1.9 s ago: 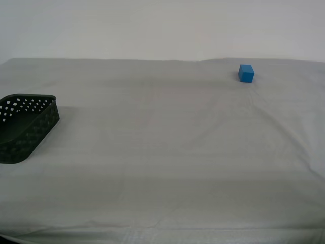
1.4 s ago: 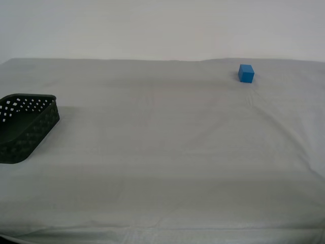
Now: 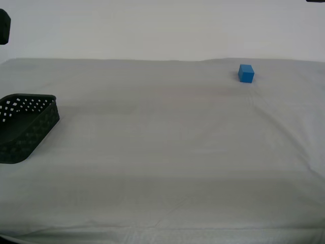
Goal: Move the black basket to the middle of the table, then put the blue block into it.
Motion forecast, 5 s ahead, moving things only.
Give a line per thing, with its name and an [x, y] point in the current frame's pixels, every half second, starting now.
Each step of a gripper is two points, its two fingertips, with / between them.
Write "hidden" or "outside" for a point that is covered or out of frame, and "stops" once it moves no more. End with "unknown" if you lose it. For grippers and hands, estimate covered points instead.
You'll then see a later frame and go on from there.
black perforated basket: [20, 128] [20, 128] [20, 128] [23, 126] [31, 81] [68, 46] [119, 48] [144, 82] [145, 101] stops
left gripper: outside outside [0, 124]/[10, 121] [0, 128]/[3, 126] [3, 81]/[6, 80] [39, 47]/[43, 46] [92, 51]/[96, 50] [123, 80]/[129, 78] [119, 83]/[136, 79] [113, 49]/[133, 47] [109, 36]/[130, 35]
right gripper: outside outside outside outside outside outside outside outside outside [276, 28]/[286, 30] [255, 44]/[271, 47]

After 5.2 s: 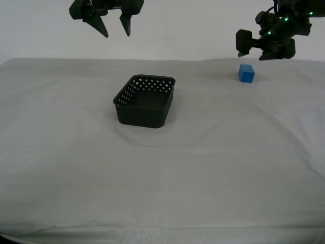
blue block: [246, 74] [247, 73] [242, 66] [233, 62] [203, 75] [173, 89] [148, 99] stops
left gripper: [108, 38]/[128, 37] [109, 37]/[130, 35] [110, 35]/[131, 34] [107, 34]/[128, 33] [88, 35]/[110, 34] [69, 37]/[91, 35] [54, 38]/[76, 37] stops
right gripper: [238, 56]/[259, 60] [234, 74]/[252, 76] [233, 68]/[250, 69] [227, 64]/[242, 63] [196, 65]/[214, 65] [165, 67]/[186, 67] [140, 68]/[163, 69] stops

